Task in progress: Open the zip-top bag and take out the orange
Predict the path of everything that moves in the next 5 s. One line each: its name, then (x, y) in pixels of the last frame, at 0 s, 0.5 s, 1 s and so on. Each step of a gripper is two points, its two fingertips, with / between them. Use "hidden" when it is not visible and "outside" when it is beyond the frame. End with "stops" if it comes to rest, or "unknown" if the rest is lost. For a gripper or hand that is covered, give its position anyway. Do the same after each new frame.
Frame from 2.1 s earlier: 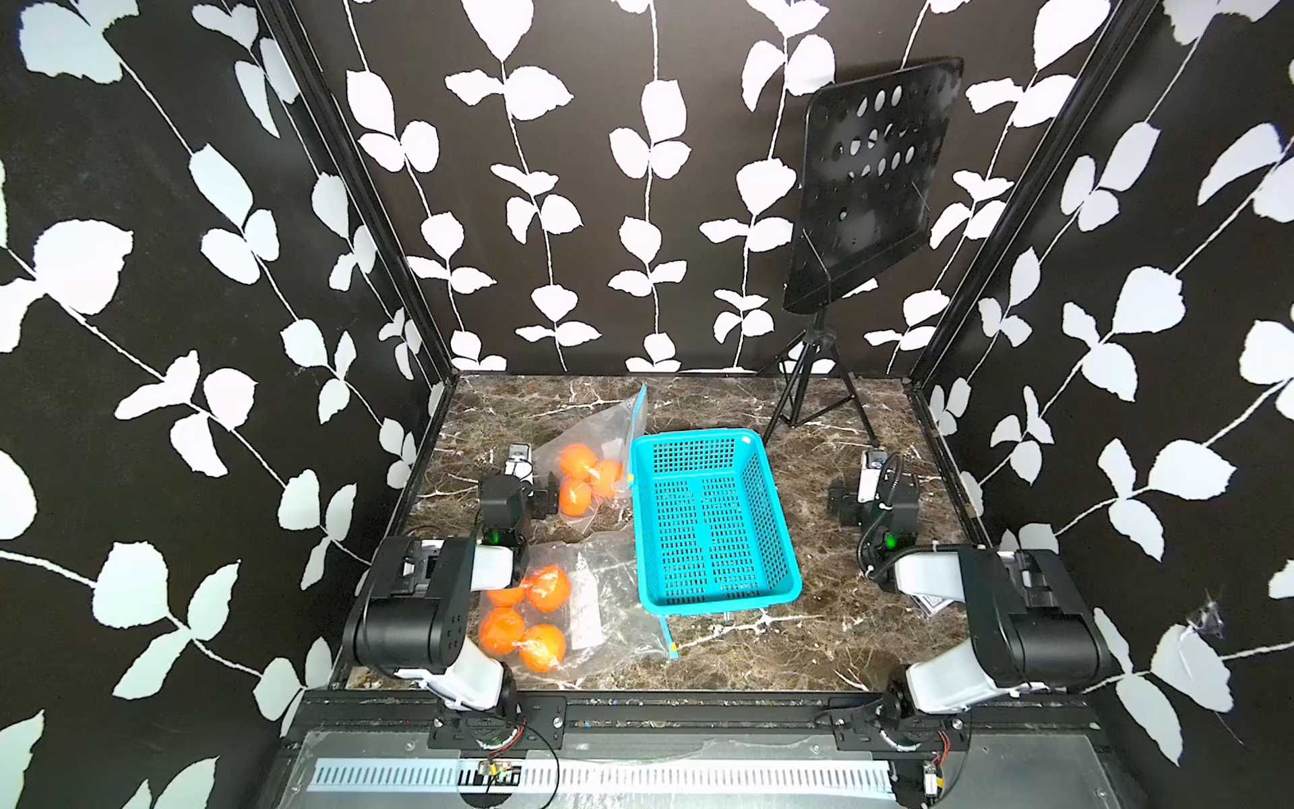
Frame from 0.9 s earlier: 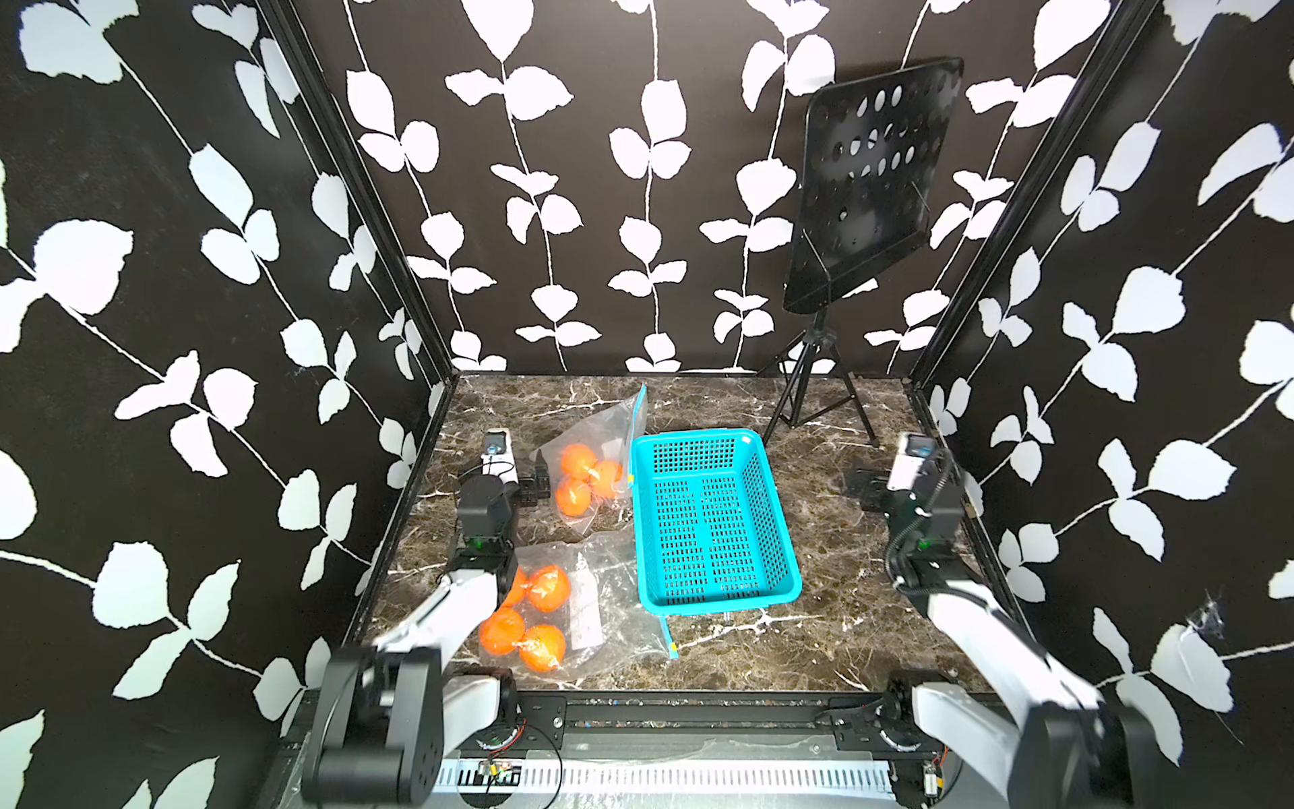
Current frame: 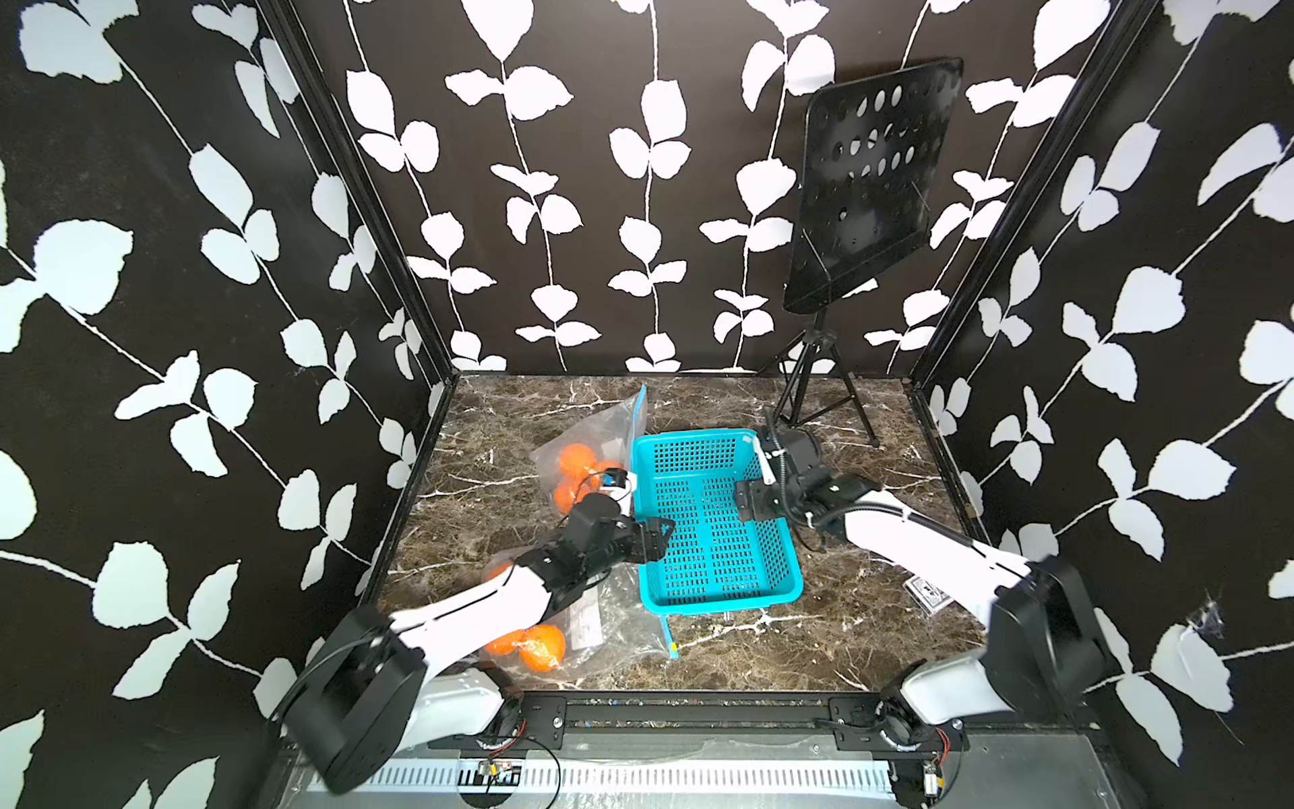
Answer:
turquoise plastic basket: (712, 520) (734, 508) (758, 508) (743, 513) stops
black music stand: (855, 239) (867, 237) (884, 247) stops
white-labelled zip-top bag of oranges: (566, 609) (566, 609) (566, 609) (566, 609) (566, 609) (566, 610) (566, 611) (565, 611) (557, 599) (554, 582) (556, 580)
robot's left gripper: (640, 521)/(673, 524) (676, 514)/(709, 518) (696, 507)/(729, 511) (652, 511)/(695, 515) (580, 544)/(625, 540) (555, 528)/(593, 518) (552, 526)/(593, 513) (520, 565)/(562, 547) (528, 567)/(563, 548) (544, 510)/(573, 495) (554, 498)/(586, 480)
robot's right gripper: (736, 493)/(777, 488) (771, 487)/(793, 485) (799, 500)/(818, 500) (763, 489)/(797, 484) (651, 511)/(679, 487) (585, 537)/(603, 520) (592, 528)/(614, 508) (597, 603)/(615, 578) (577, 607)/(598, 586) (568, 579)/(592, 563) (583, 570)/(606, 551)

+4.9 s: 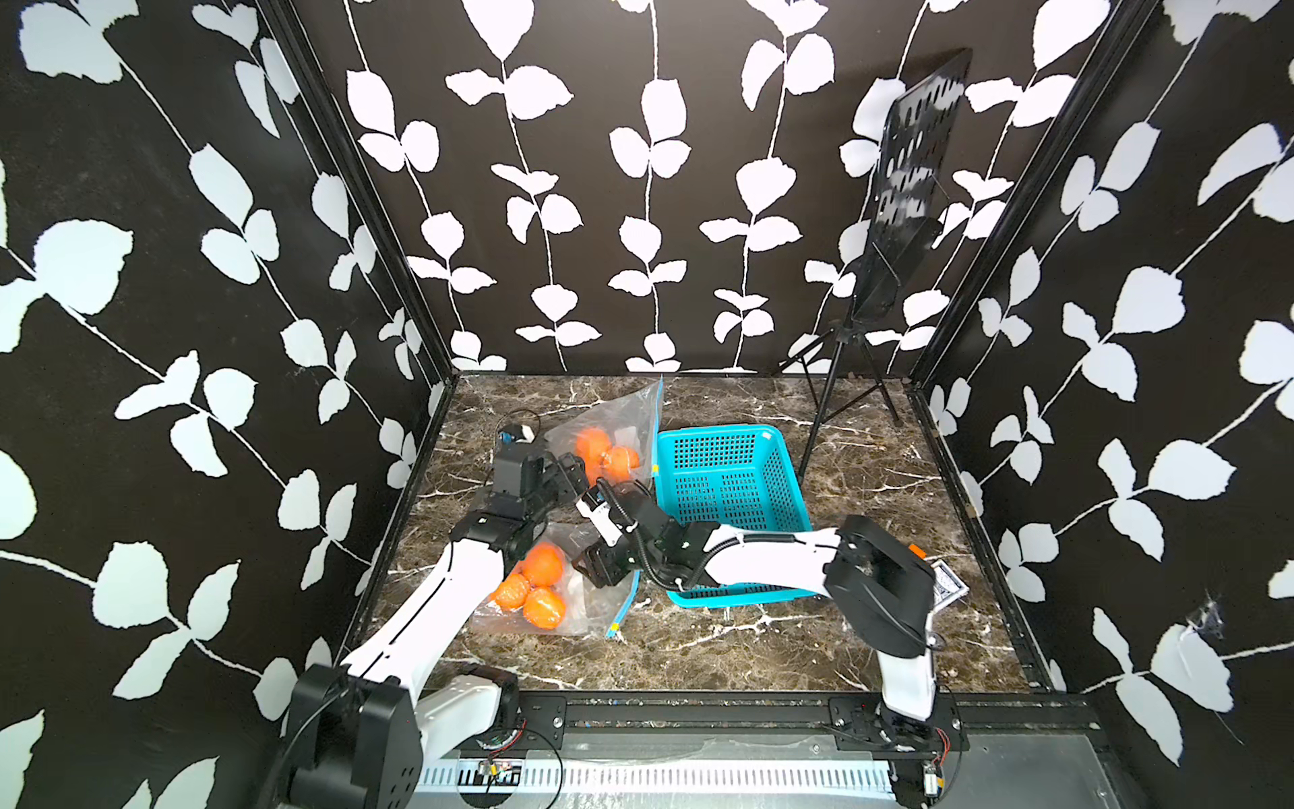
white-labelled zip-top bag of oranges: (556, 580) (556, 578) (560, 574) (558, 572) (552, 572) (550, 570) (550, 570) (547, 570) (543, 567) (534, 566) (528, 564)
robot's left gripper: (550, 480)/(583, 464) (594, 543)/(613, 515) (597, 608)/(622, 571) (612, 623)/(639, 603) (599, 603)/(621, 598) (583, 578)/(615, 567) (591, 590)/(619, 570) (562, 590)/(587, 565) (562, 577)/(585, 554) (542, 576)/(561, 550) (568, 553)/(578, 516)
robot's right gripper: (574, 565)/(597, 547) (611, 563)/(633, 542) (636, 562)/(661, 540) (647, 574)/(670, 551) (658, 577)/(681, 553) (643, 581)/(666, 556) (620, 622)/(624, 581) (613, 638)/(606, 602) (603, 620)/(600, 605) (592, 587)/(592, 587) (588, 563)/(588, 563)

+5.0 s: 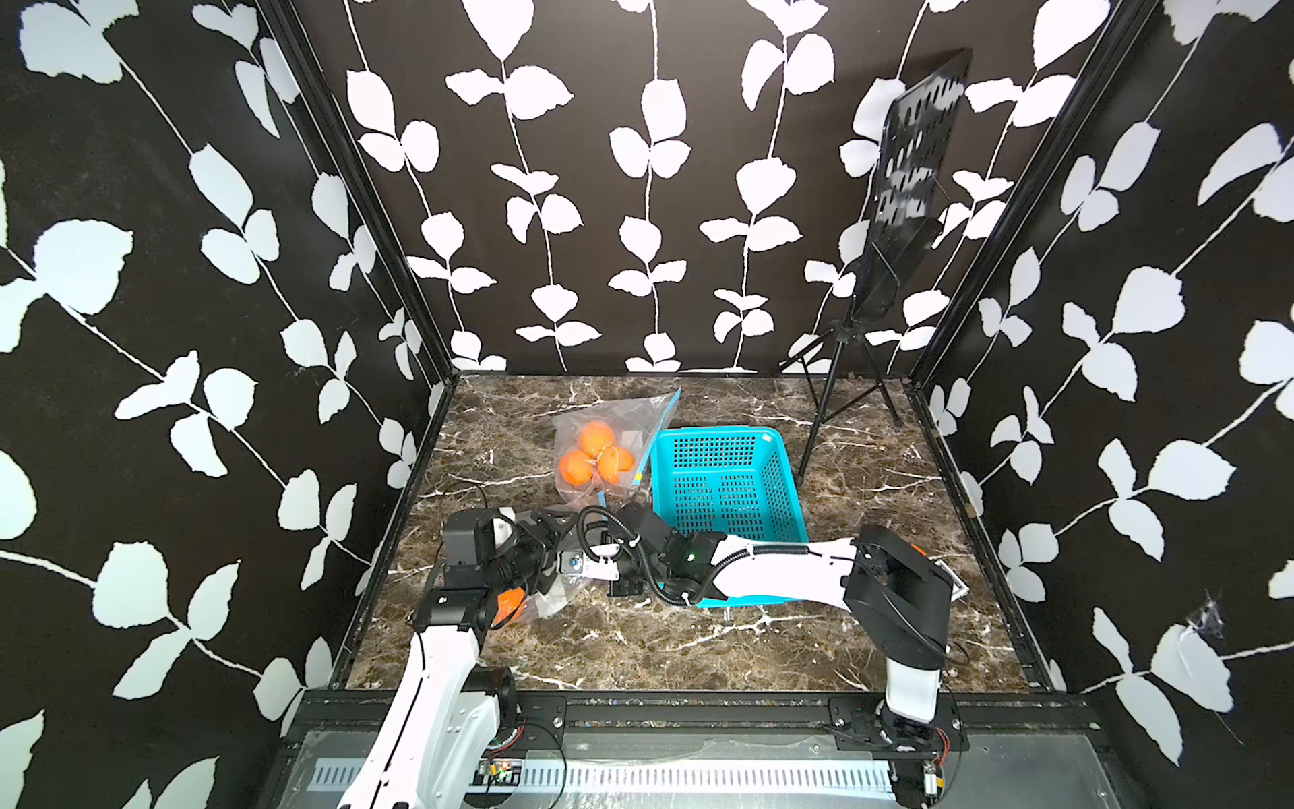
robot's left gripper: (568, 553)/(578, 516) (581, 575)/(583, 531) (582, 577)/(579, 543) (581, 564)/(581, 564) (584, 567)/(584, 567) (584, 566)/(584, 566) (585, 573)/(585, 552) (587, 563)/(587, 563) (588, 552)/(588, 552) (588, 541)/(588, 541) (570, 503)/(570, 503)
robot's right gripper: (588, 563)/(588, 563) (595, 554)/(595, 554) (580, 573)/(580, 573) (584, 582)/(586, 568) (581, 585)/(581, 571) (581, 583)/(581, 581) (584, 579)/(584, 577) (586, 576)/(586, 574) (590, 560)/(590, 559) (593, 539)/(593, 538) (601, 494)/(601, 492)

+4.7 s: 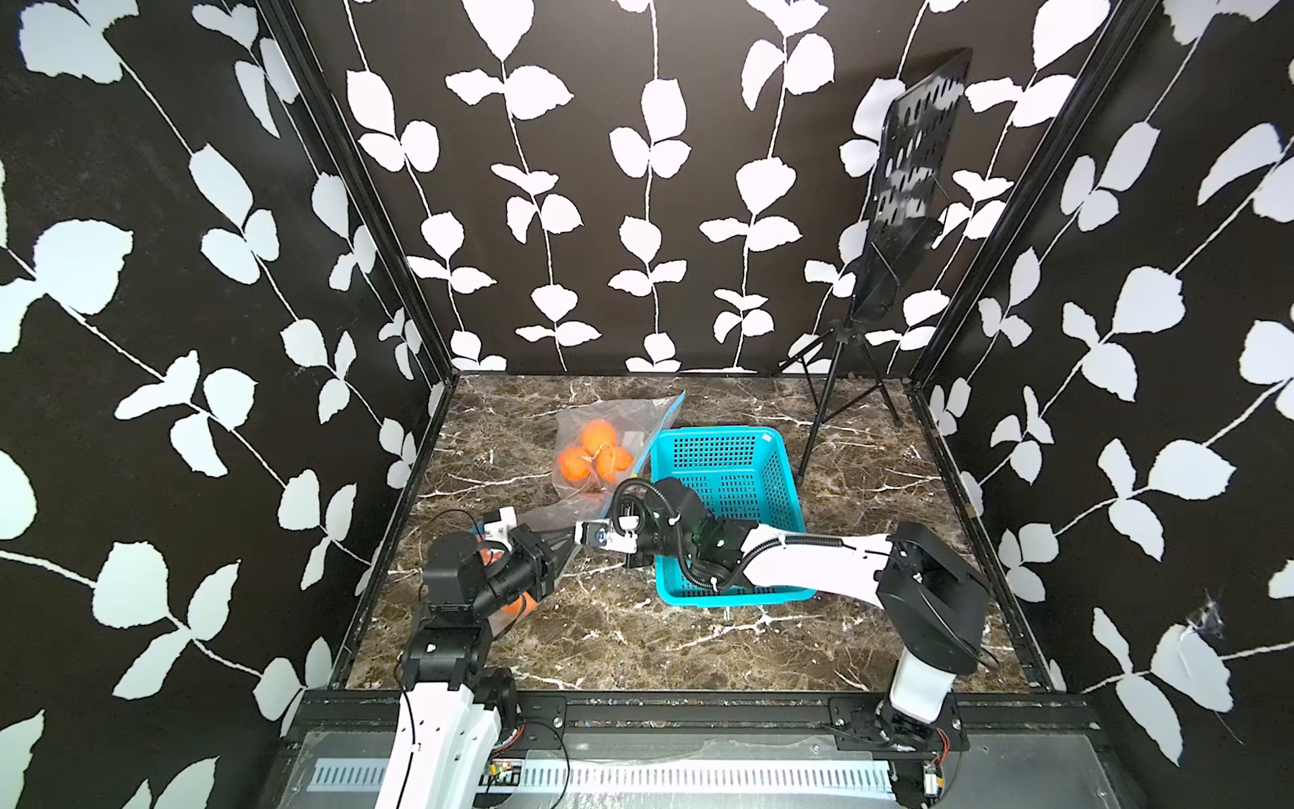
white-labelled zip-top bag of oranges: (532, 554) (543, 542) (556, 529) (578, 526) (603, 532) (613, 544) (609, 552) (603, 554) (602, 554) (598, 554) (591, 554)
orange: hidden hidden (573, 522) (591, 516) (608, 522) (612, 538) (609, 551) stops
robot's left gripper: (580, 530)/(580, 530) (560, 491)/(560, 491) (554, 483)/(554, 483) (552, 491)/(552, 491) (530, 504)/(547, 491) (597, 494)/(626, 492) (633, 496)/(658, 497) (648, 507)/(660, 508) (649, 516)/(655, 517) (634, 529)/(634, 529) (629, 528)/(629, 528)
robot's right gripper: (596, 527)/(596, 525) (607, 476)/(607, 474) (627, 434)/(627, 433) (639, 429)/(640, 428) (654, 428)/(655, 427) (644, 447)/(645, 446) (646, 473)/(647, 472) (650, 483)/(651, 482) (646, 486)/(647, 485) (651, 488)/(652, 487) (652, 501)/(669, 483)

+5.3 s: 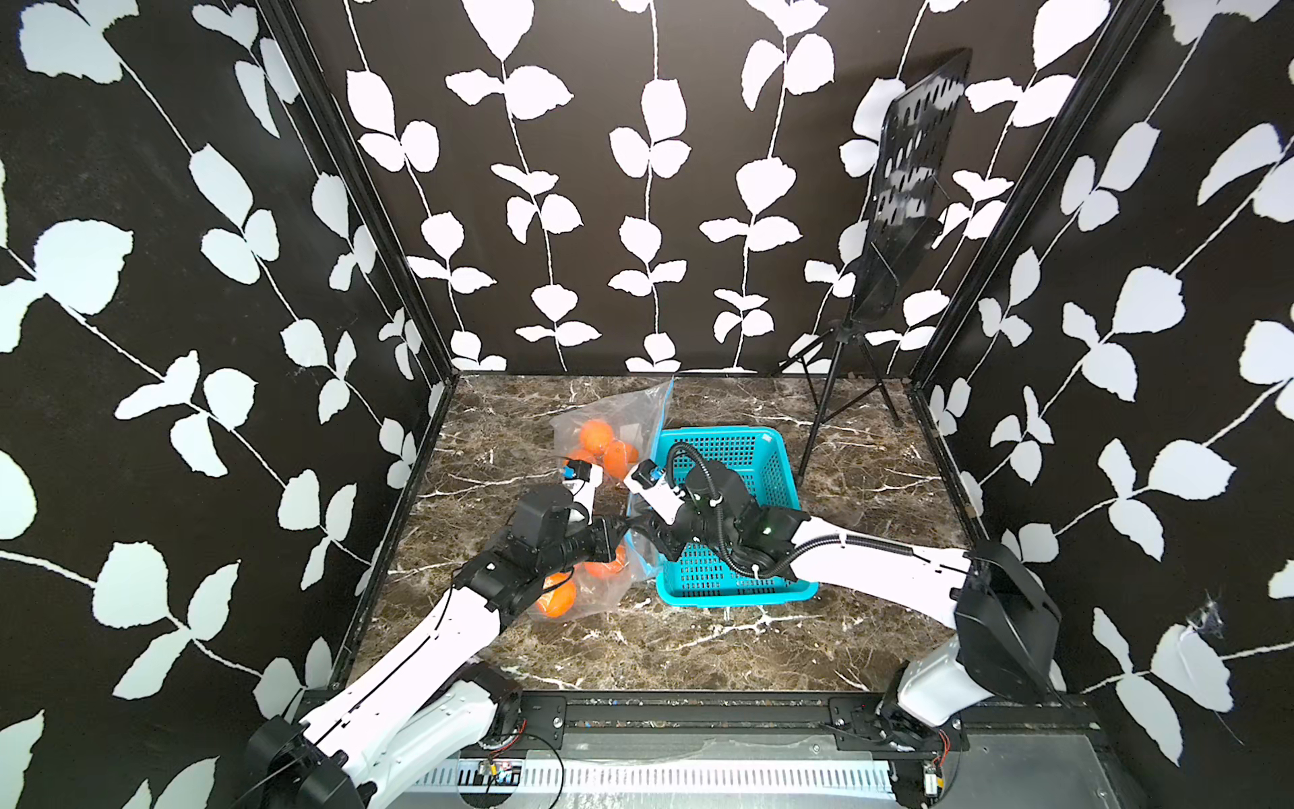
white-labelled zip-top bag of oranges: (588, 554) (578, 554) (582, 554) (578, 556) (577, 563) (569, 564) (565, 554) stops
orange: (602, 558) (586, 548) (586, 546) (578, 548) (580, 551) (577, 552) (578, 545) hidden hidden (602, 538) (601, 535)
robot's left gripper: (629, 520)/(629, 520) (604, 494)/(604, 494) (615, 501)/(615, 501) (580, 495)/(592, 491) (560, 522)/(576, 516) (571, 522)/(571, 522) (580, 507)/(580, 507) (584, 508)/(584, 508) (587, 516)/(587, 516) stops
robot's right gripper: (627, 523)/(634, 512) (614, 537)/(620, 529) (604, 528)/(612, 517) (608, 540)/(615, 531) (609, 561)/(614, 549) (596, 557)/(603, 541) (591, 550)/(604, 529) (566, 558)/(584, 526) (589, 560)/(606, 535) (593, 572)/(615, 541) (591, 561)/(603, 545)

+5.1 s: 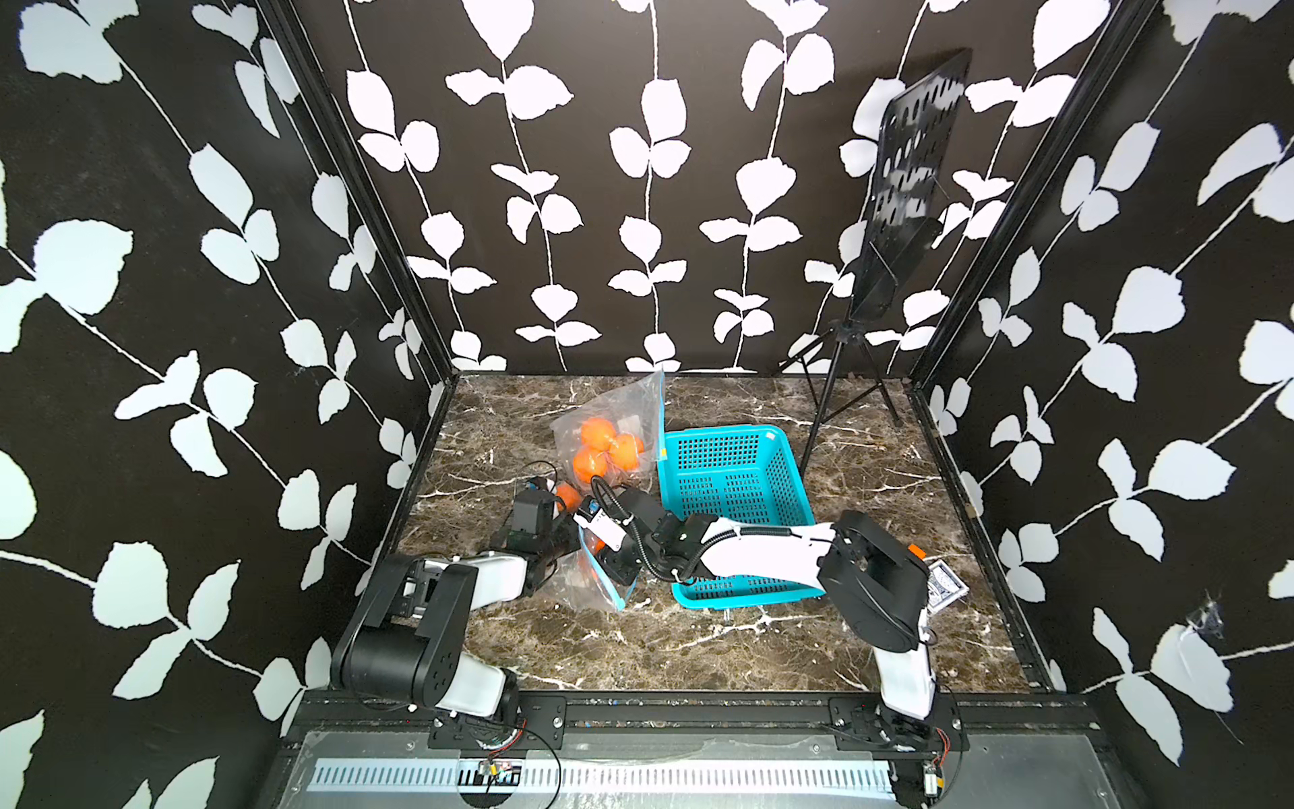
orange: (601, 534) (641, 532) (706, 528) hidden (714, 572) stops
robot's left gripper: (579, 524)/(579, 524) (576, 525)/(576, 525) (580, 511)/(587, 508) (588, 529)/(621, 529) (606, 549)/(640, 558) (622, 535)/(622, 535) (619, 510)/(619, 510) (549, 509)/(587, 502) (513, 552)/(544, 533) (534, 534)/(537, 532) (516, 539)/(537, 527)
robot's right gripper: (592, 564)/(604, 546) (634, 540)/(650, 521) (703, 539)/(724, 523) (692, 560)/(715, 541) (681, 554)/(720, 524) (643, 549)/(659, 527) (600, 532)/(612, 519) (583, 534)/(597, 521) (583, 541)/(597, 527) (588, 554)/(599, 541) (593, 564)/(603, 550)

